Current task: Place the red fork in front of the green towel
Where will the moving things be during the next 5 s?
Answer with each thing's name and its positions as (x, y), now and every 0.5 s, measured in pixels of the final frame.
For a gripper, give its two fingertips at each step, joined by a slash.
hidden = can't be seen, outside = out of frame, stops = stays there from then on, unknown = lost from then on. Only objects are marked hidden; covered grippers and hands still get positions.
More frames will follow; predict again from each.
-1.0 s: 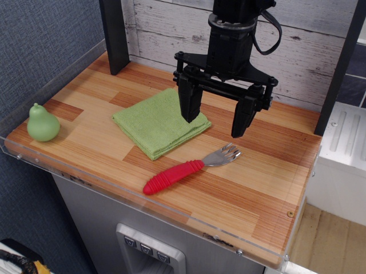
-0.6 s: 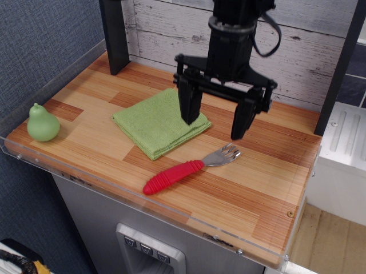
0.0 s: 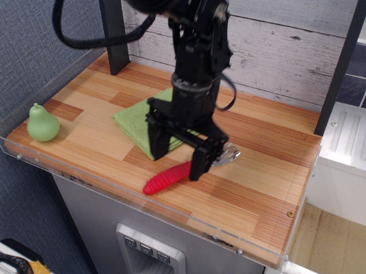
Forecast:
red-handled fork: (190, 169) (190, 169) (190, 169) (187, 156) (194, 142) (155, 133) (114, 136) (105, 146) (111, 155) (115, 153) (117, 152)
black robot gripper: (157, 159)/(194, 180) (159, 167)/(189, 187) (160, 174)/(182, 190) (167, 165)/(186, 176) (173, 154)/(194, 164) (144, 153)/(166, 149) (121, 161)/(141, 143) (121, 165)/(132, 145) (125, 172)/(136, 152) (118, 168)/(139, 145) (114, 159)/(145, 135)

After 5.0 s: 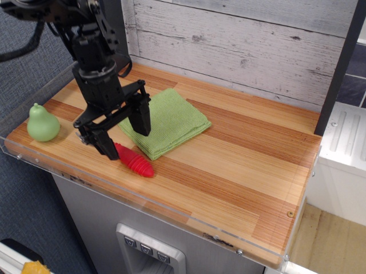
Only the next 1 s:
black robot gripper: (114, 159)/(145, 135) (125, 117)/(167, 105) (140, 83)/(185, 86)

